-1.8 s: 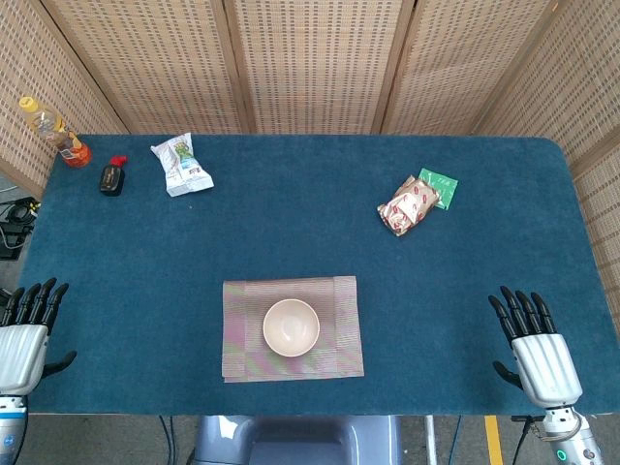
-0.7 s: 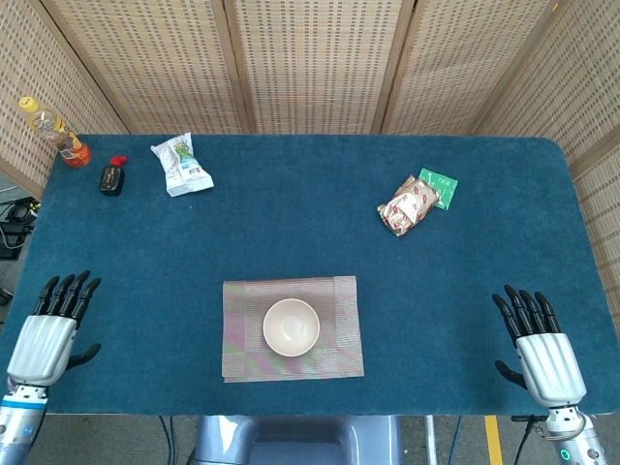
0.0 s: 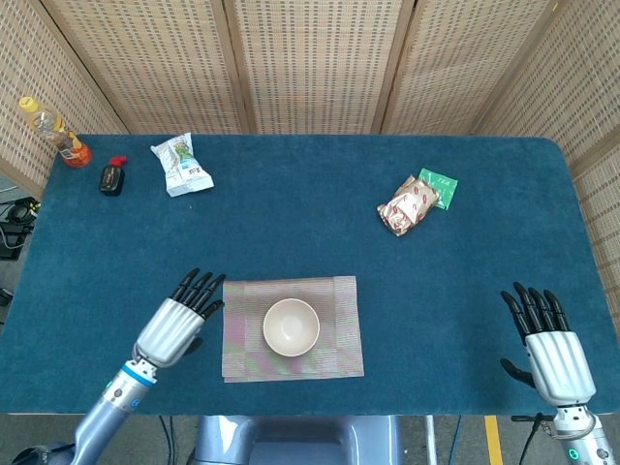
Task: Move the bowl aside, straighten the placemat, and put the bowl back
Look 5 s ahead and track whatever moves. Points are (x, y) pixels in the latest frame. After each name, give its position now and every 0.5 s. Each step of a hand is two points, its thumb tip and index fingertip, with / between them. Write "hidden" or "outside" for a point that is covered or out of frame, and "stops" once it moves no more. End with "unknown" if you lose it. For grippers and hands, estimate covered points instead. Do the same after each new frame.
cream bowl: (292, 327) (292, 327) (294, 327) (272, 312) (179, 280) (133, 277) (128, 282) stops
left robot hand: (201, 340)/(223, 303) (251, 350)/(273, 318) (270, 346)/(288, 326) (252, 332)/(269, 313) (161, 307)/(169, 294) (120, 306)/(124, 294) (119, 316)/(129, 274) (139, 324)/(153, 281) (173, 338)/(189, 309) (216, 371)/(232, 352) (222, 379)/(237, 361)

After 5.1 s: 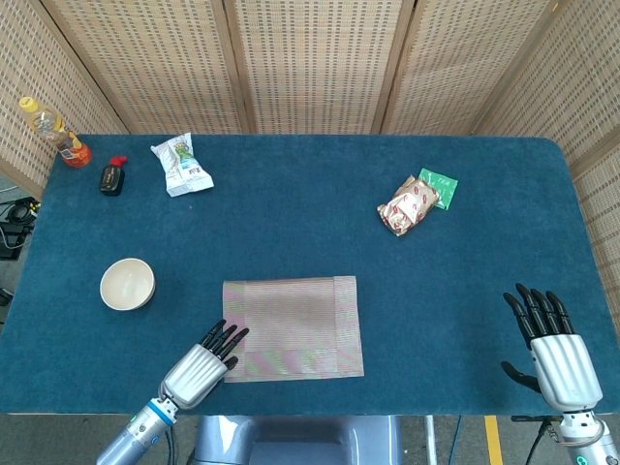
beige woven placemat: (292, 328) (292, 328) (292, 328) (292, 328) (292, 328) (292, 328) (293, 327) (293, 327) (293, 328) (293, 326) (285, 292)
left robot hand: (222, 379)/(236, 361) (224, 375)/(238, 358) (220, 379)/(232, 363) (220, 377)/(232, 361) (222, 375)/(233, 360) (226, 372)/(237, 359) (229, 370)/(239, 357) (229, 369)/(239, 357) (227, 349)/(237, 335) (225, 277)/(232, 264) (202, 212)/(207, 194)
right robot hand: (503, 363)/(505, 294) (503, 363)/(506, 294) (504, 362)/(507, 294) (504, 362)/(507, 294) (504, 362)/(508, 293) (503, 363)/(507, 293) (503, 363)/(506, 295) (502, 364)/(505, 295) (502, 364)/(505, 295) (508, 357)/(513, 287) (511, 350)/(517, 281)

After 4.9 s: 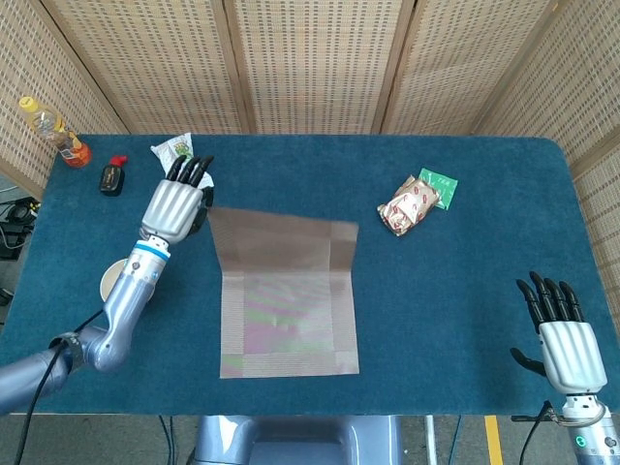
beige woven placemat: (287, 294) (279, 281) (278, 278) stops
left robot hand: (205, 211)/(209, 201) (188, 218)/(198, 164) (163, 255)/(171, 189) (110, 323)/(108, 255) (81, 344)/(72, 275) (74, 343)/(62, 274) (72, 341)/(59, 271) (73, 341)/(62, 271) stops
right robot hand: (511, 350)/(517, 281) (509, 349)/(514, 281) (500, 353)/(500, 286) (482, 358)/(474, 295) (424, 377)/(405, 318) (356, 385)/(326, 328) (336, 375)/(311, 323) (334, 364)/(312, 321) (335, 356)/(315, 318) (343, 357)/(327, 326) (343, 356)/(337, 345)

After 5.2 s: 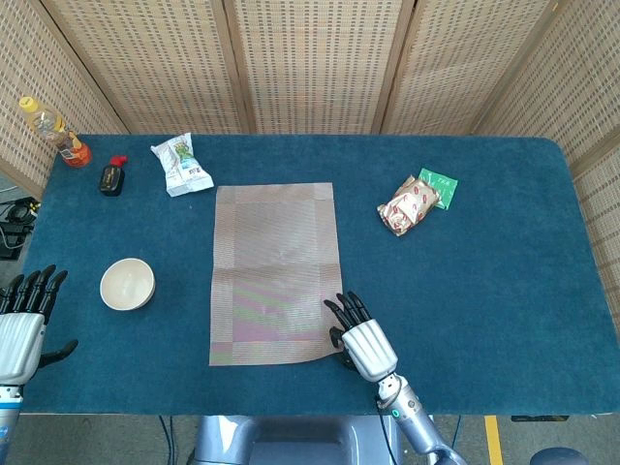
beige woven placemat: (277, 275) (277, 275) (288, 279) (328, 292) (360, 293) (370, 291) stops
left robot hand: (77, 341)/(66, 271) (77, 340)/(66, 271) (77, 340)/(67, 271) (83, 343)/(76, 275) (87, 343)/(81, 274) (92, 340)/(88, 272) (125, 326)/(128, 259) (181, 300)/(196, 236) (228, 283)/(250, 228) (243, 276)/(269, 228) (256, 276)/(282, 233)
right robot hand: (343, 356)/(336, 345) (344, 356)/(337, 346) (367, 353)/(361, 342) (424, 336)/(424, 326) (466, 301)/(467, 289) (489, 281)/(493, 244) (503, 300)/(517, 236) (509, 320)/(532, 254) (516, 316)/(545, 249) stops

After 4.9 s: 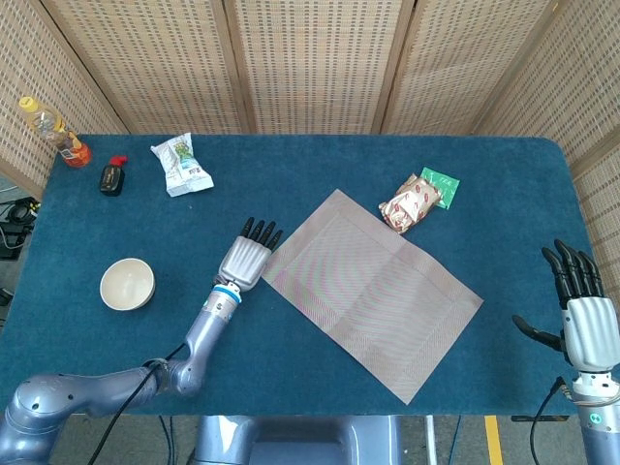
beige woven placemat: (369, 294) (369, 294) (372, 293) (370, 293) (364, 294) (351, 299) (338, 312) (331, 326) (329, 331) stops
left robot hand: (254, 277)/(281, 232) (265, 274)/(289, 239) (283, 267)/(301, 248) (280, 268)/(294, 252) (271, 272)/(283, 256) (252, 290)/(264, 274) (244, 331)/(256, 318) (244, 366)/(256, 352) (245, 377)/(259, 363) (235, 383)/(257, 359) (192, 370)/(218, 327)
right robot hand: (513, 317)/(542, 249) (510, 316)/(538, 248) (504, 318)/(528, 251) (501, 320)/(525, 252) (498, 324)/(518, 256) (491, 328)/(509, 261) (492, 333)/(511, 265) (491, 338)/(508, 270) (490, 340)/(507, 273) (488, 343)/(504, 276) (482, 349)/(494, 282)

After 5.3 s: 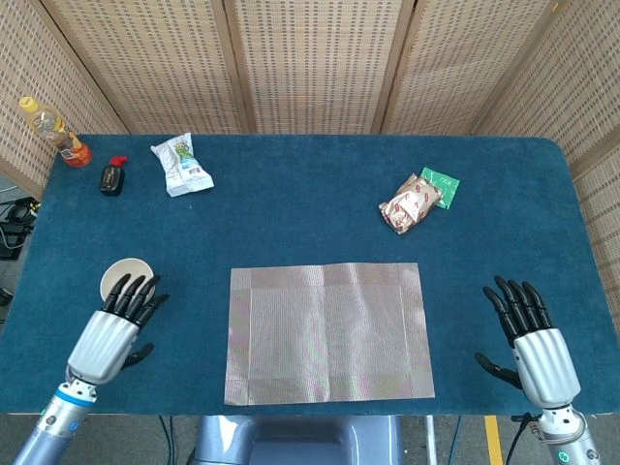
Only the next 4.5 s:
cream bowl: (128, 284) (128, 284) (128, 284) (128, 284) (128, 284) (131, 282) (141, 279) (192, 283) (289, 314) (317, 325)
left robot hand: (152, 346)/(168, 296) (108, 323)/(114, 289) (103, 321)/(104, 296) (116, 315)/(117, 296) (120, 313)/(120, 297) (124, 312)/(125, 299) (133, 311)/(135, 300) (179, 314)/(184, 302) (269, 335)/(283, 318) (296, 343)/(310, 324)
right robot hand: (476, 355)/(484, 288) (470, 359)/(475, 293) (467, 362)/(471, 296) (468, 363)/(472, 297) (467, 363)/(472, 297) (466, 364)/(470, 298) (466, 364)/(469, 299) (469, 363)/(475, 296) (478, 357)/(488, 288) (480, 354)/(491, 286)

